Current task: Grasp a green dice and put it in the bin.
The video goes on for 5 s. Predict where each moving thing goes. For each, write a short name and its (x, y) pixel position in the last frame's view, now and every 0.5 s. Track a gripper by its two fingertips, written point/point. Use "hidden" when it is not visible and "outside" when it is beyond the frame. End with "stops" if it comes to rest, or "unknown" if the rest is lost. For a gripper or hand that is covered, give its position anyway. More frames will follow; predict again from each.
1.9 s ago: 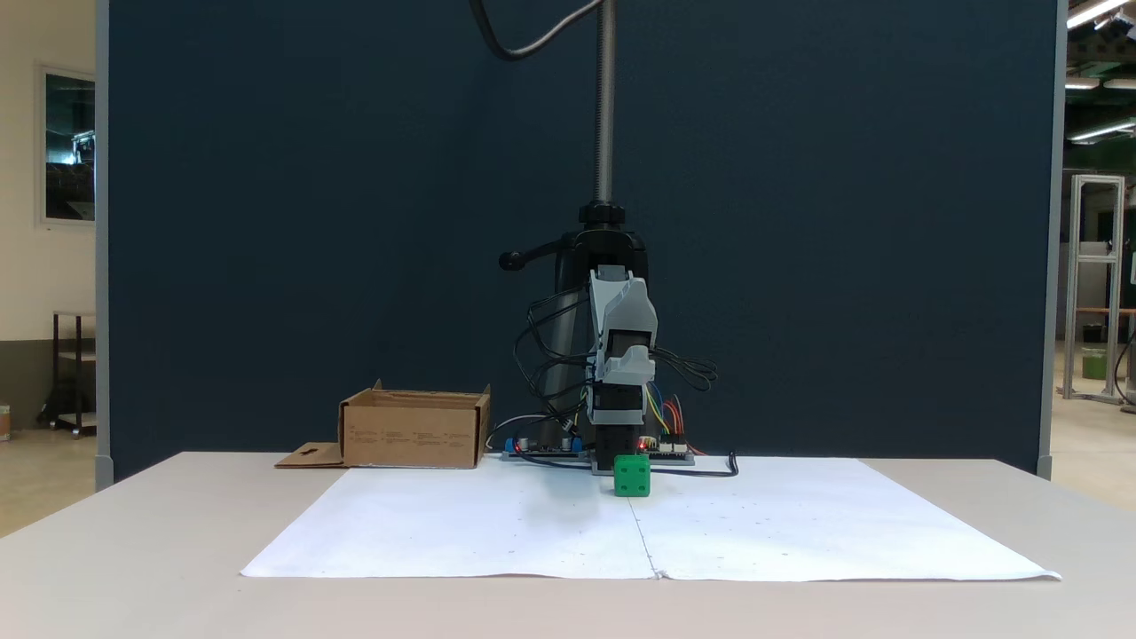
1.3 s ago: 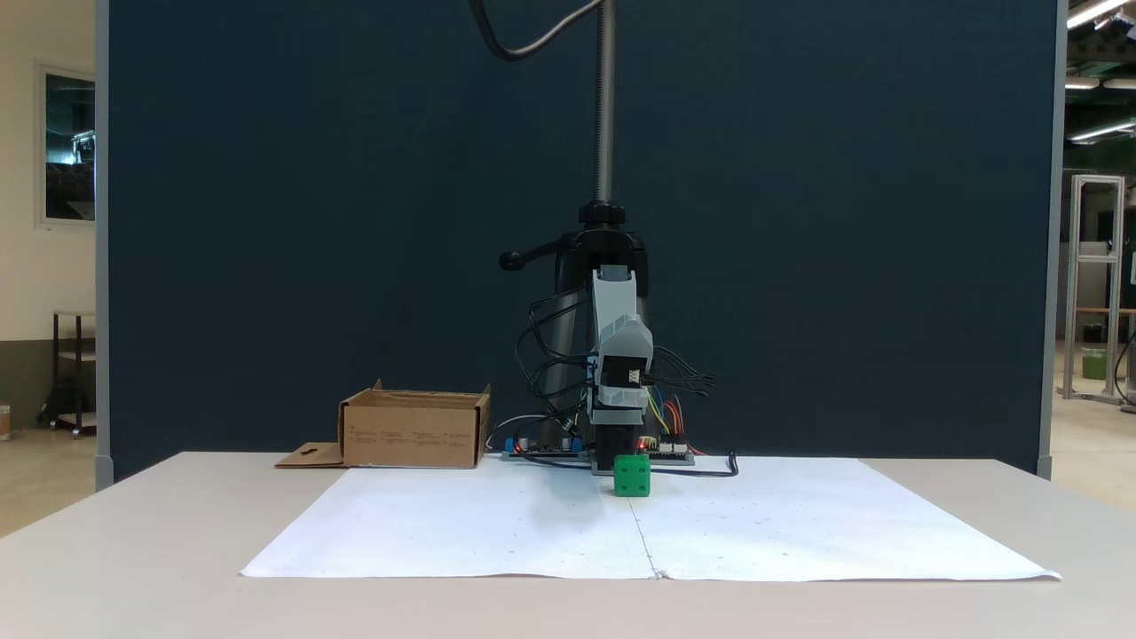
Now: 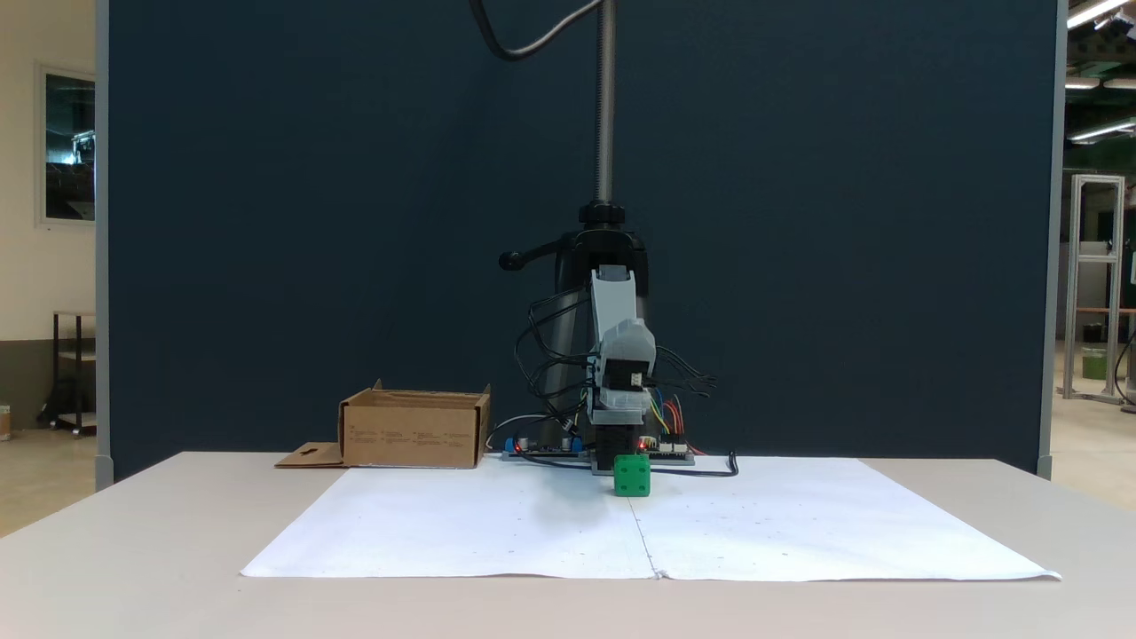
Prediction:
gripper: (640, 322)/(638, 380) (643, 355)/(639, 411) (635, 357)/(635, 400) (628, 366)/(630, 390) (605, 356)/(614, 378) (612, 392)/(619, 406) (623, 418)/(625, 421) (625, 432)/(627, 431) (631, 448)/(629, 441) (630, 454)/(631, 447) (634, 461)/(636, 455)

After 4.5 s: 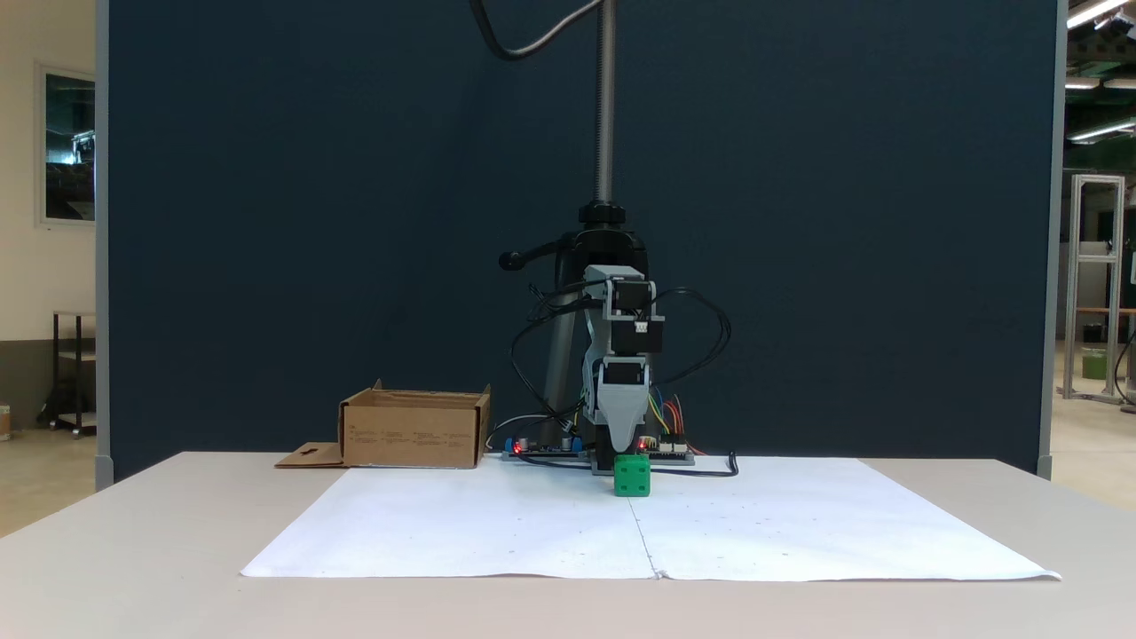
green dice: (632, 476) (632, 476) (632, 476) (632, 476) (632, 476) (632, 476) (599, 432) (490, 331) (402, 308) (378, 343) hidden
gripper: (630, 454)/(631, 447) (634, 461)/(636, 455) (637, 482)/(638, 470) (640, 499)/(640, 485) (637, 506)/(638, 493) (634, 506)/(636, 495) (620, 477)/(626, 479) (465, 320)/(483, 341) (363, 303)/(385, 320) (340, 353)/(361, 364) (381, 383)/(404, 388)

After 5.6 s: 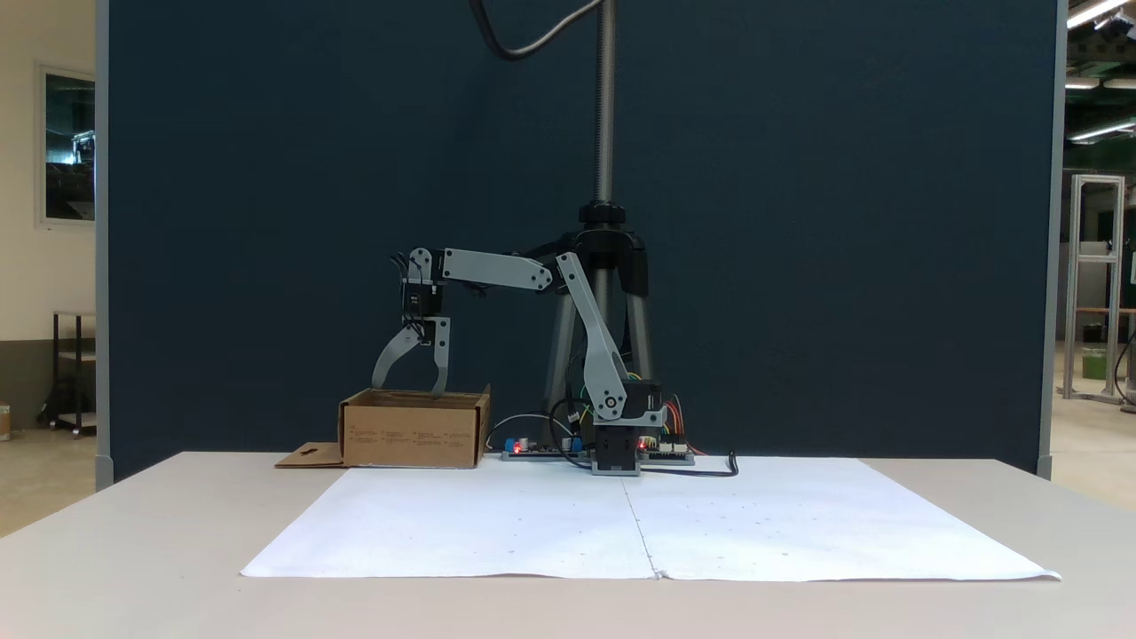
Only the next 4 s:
gripper: (371, 400)/(417, 402) (339, 303)/(380, 330) (451, 277)/(484, 315) (635, 318)/(632, 364) (641, 375)/(637, 421) (638, 428)/(632, 472) (637, 386)/(633, 440) (626, 336)/(629, 394) (625, 302)/(629, 359)

